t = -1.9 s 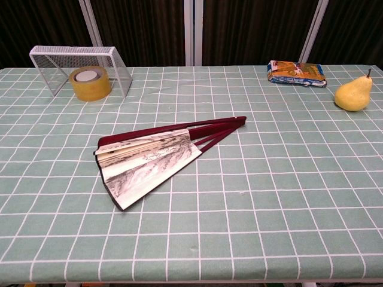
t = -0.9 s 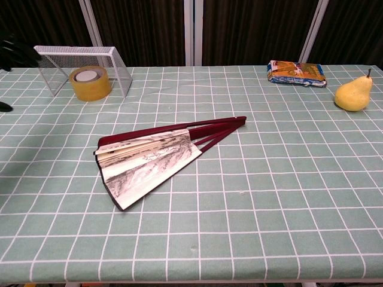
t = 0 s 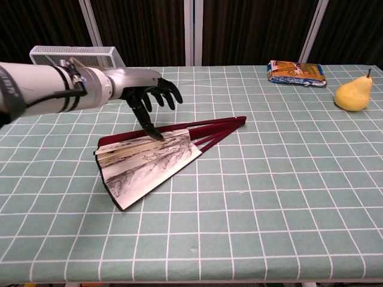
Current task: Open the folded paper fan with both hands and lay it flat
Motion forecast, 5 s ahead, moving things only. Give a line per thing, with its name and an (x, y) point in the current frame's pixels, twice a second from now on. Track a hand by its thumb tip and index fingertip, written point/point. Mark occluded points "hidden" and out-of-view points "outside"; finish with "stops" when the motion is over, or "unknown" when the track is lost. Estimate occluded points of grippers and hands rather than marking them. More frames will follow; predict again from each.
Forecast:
paper folding fan with dark red ribs: (154, 155) (154, 155) (153, 154) (137, 149) (133, 148) (133, 148) (133, 149) (132, 152) (133, 153) (135, 155) (135, 158)
left robot hand: (162, 139)/(181, 102) (198, 133)/(211, 95) (202, 132)/(215, 94) (176, 124)/(187, 88) (161, 123)/(167, 91) (139, 133)/(143, 106) (143, 137)/(147, 112) (146, 136)/(148, 115) (148, 133)/(148, 114) (149, 135)/(151, 116) (145, 131)/(149, 122)

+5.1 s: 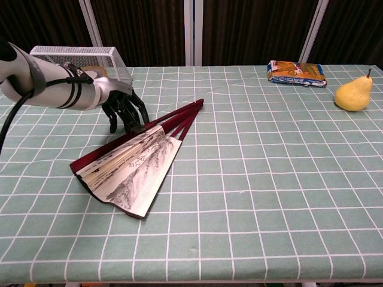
paper folding fan with dark red ribs: (135, 159) (136, 160) (139, 167) (129, 136) (124, 88) (131, 51) (145, 47) (150, 46) (151, 37) (175, 35) (187, 39)
left robot hand: (144, 130)/(148, 123) (146, 133)/(150, 124) (151, 139)/(151, 129) (146, 105)/(145, 92) (142, 50)/(138, 39) (139, 6)/(135, 0) outside outside outside (131, 8)/(117, 3) (112, 21)/(100, 8)
right robot hand: outside outside outside outside outside (283, 89)/(265, 48) (223, 79)/(218, 48) (197, 61)/(203, 41) (188, 47)/(199, 33) (222, 36)/(229, 18) (261, 31)/(270, 11)

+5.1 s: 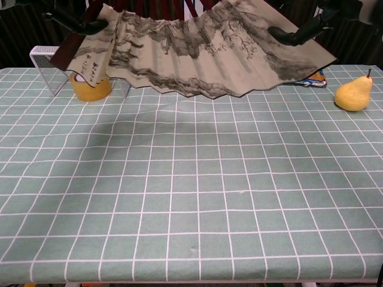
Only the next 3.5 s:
paper folding fan with dark red ribs: (189, 41) (197, 48) (208, 64) (219, 85) (248, 106) (252, 128) (254, 133) (254, 133)
left robot hand: (107, 24)/(96, 9) (99, 45)/(96, 29) (110, 71)/(107, 61) (122, 100)/(126, 83) (126, 135)/(151, 83) (107, 121)/(130, 59) (78, 102)/(95, 35) outside
right robot hand: (269, 30)/(279, 10) (314, 32)/(320, 15) (330, 50)/(326, 35) (335, 80)/(328, 69) (348, 122)/(331, 96) (354, 136)/(340, 93) (345, 107)/(365, 100) outside

